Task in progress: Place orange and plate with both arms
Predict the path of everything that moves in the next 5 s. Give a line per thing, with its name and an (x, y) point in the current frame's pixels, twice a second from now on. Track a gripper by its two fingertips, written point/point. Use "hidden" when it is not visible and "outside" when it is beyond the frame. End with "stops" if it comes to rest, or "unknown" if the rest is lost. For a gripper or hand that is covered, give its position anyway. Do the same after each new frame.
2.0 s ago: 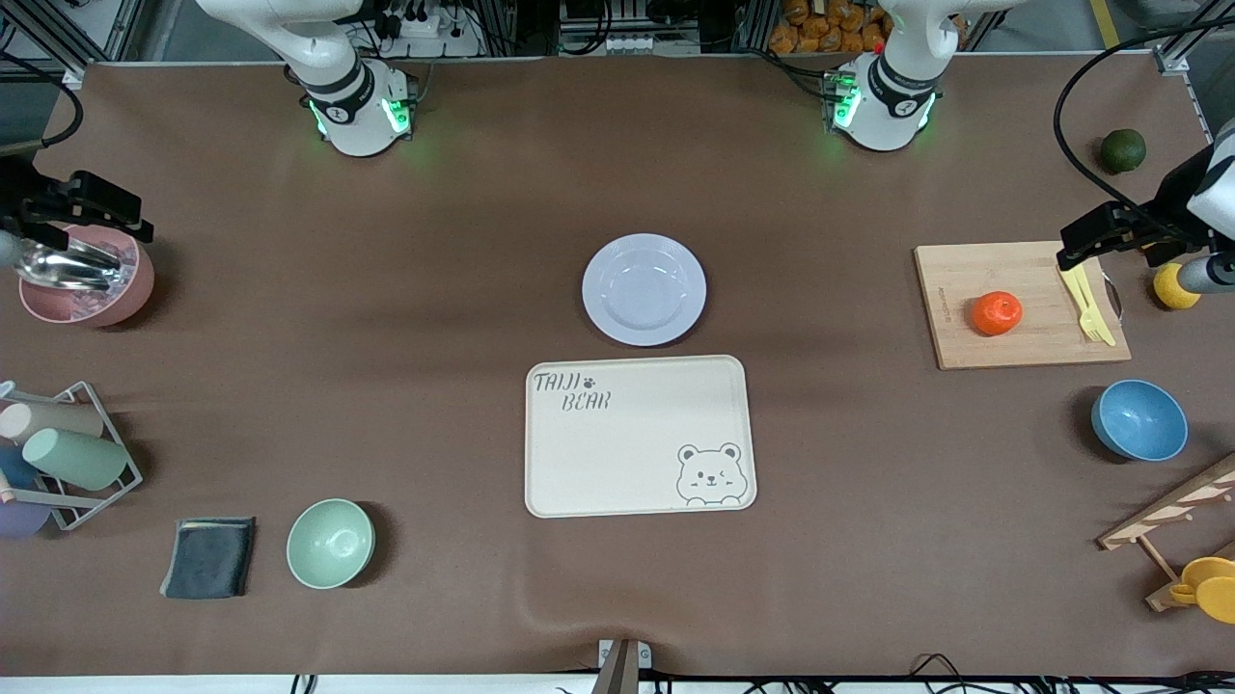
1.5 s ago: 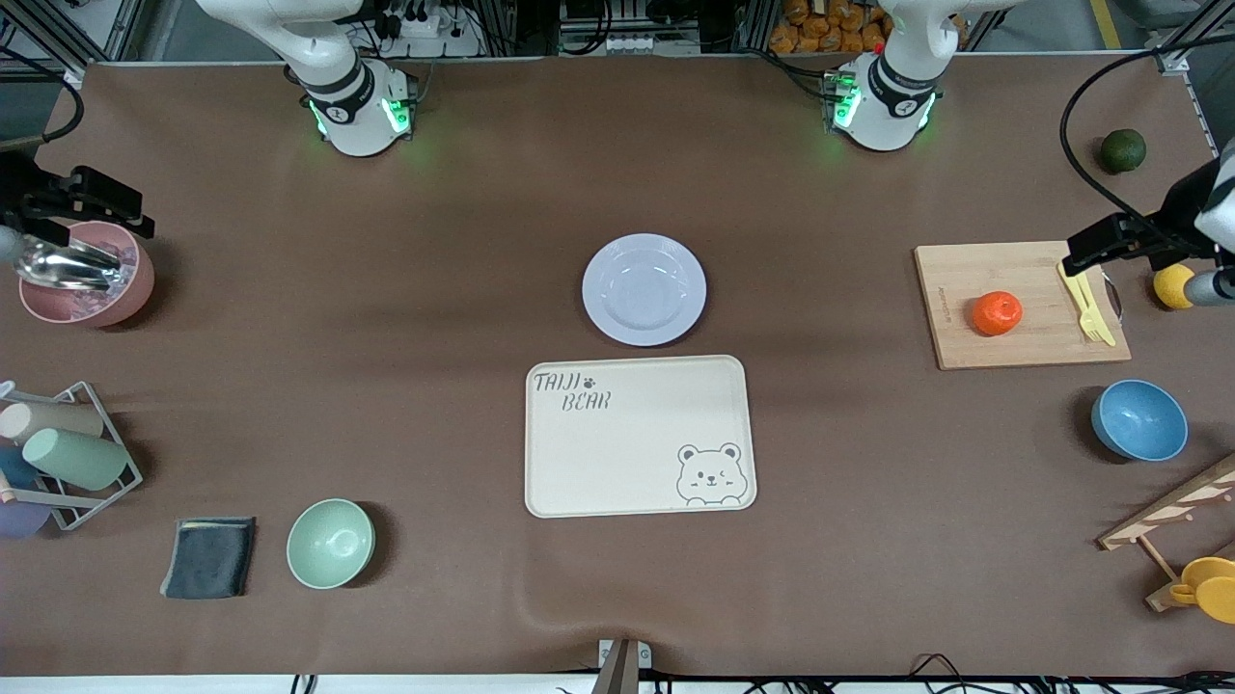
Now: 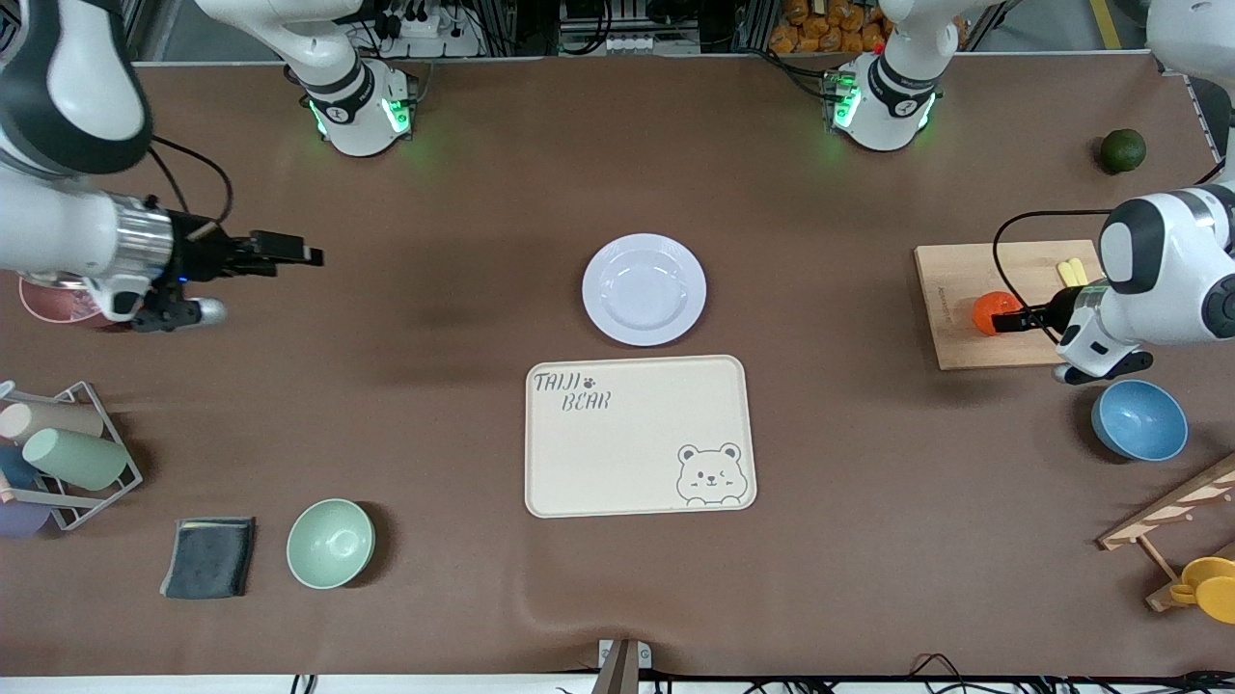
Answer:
orange: (996, 312) (996, 312) (996, 312) (996, 312) (998, 314) (987, 327) (893, 326) (822, 325) (769, 323) (730, 323) (706, 325)
white plate: (645, 289) (645, 289) (645, 289) (645, 289) (645, 289) (645, 289) (662, 293) (674, 299) stops
robot's left gripper: (996, 321)/(1046, 309) (985, 321)/(1034, 309) (987, 318)/(1037, 309) (986, 317)/(1037, 308) (981, 316)/(1024, 307) (968, 332)/(1005, 326) (885, 337)/(923, 327) (800, 325)/(838, 315) (751, 330)/(788, 317) (690, 326)/(724, 313) (676, 333)/(714, 314)
robot's right gripper: (278, 269)/(321, 259) (403, 297)/(443, 290) (493, 295)/(530, 293) (556, 276)/(588, 281) (564, 278)/(594, 285) (580, 279)/(608, 287) (606, 283)/(625, 290) (626, 290)/(632, 292) stops

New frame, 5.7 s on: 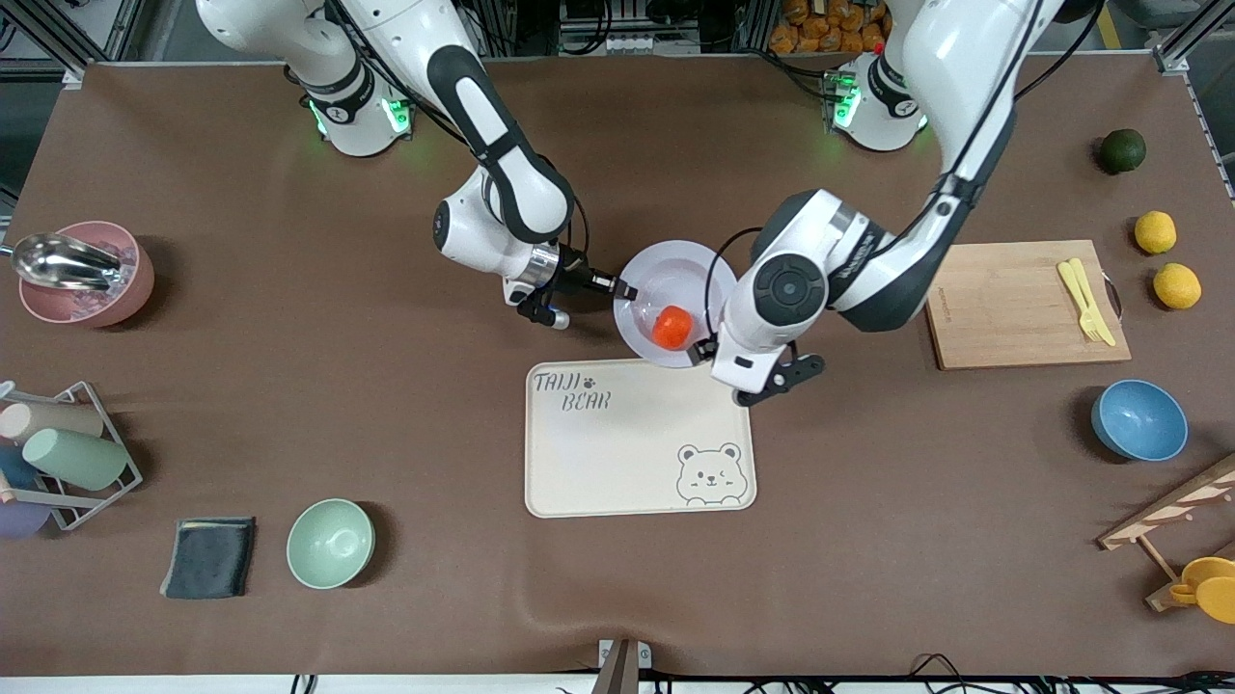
orange: (671, 328) (695, 336) (699, 344) (699, 385) (684, 424) (670, 455) (672, 450) (667, 419) (663, 408) stops
white plate: (677, 303) (682, 309) (685, 315) (685, 352) (672, 393) (658, 427) stops
robot's left gripper: (707, 354)/(757, 330) (799, 395)/(859, 370) (915, 397)/(991, 387) (963, 403)/(1045, 402) (1011, 408)/(1093, 404) (1045, 351)/(1127, 340) (1029, 298)/(1109, 287) (1031, 273)/(1109, 261) (1034, 261)/(1113, 249) (1037, 245)/(1116, 229) (1038, 236)/(1116, 220)
robot's right gripper: (631, 293)/(634, 294) (637, 297)/(640, 297) (644, 297)/(647, 297) (640, 331)/(643, 331) (629, 391)/(631, 392) (612, 407)/(615, 408) (601, 411)/(616, 418) (540, 433)/(572, 436) (445, 429)/(482, 421) (285, 386)/(334, 368) (94, 283)/(164, 272)

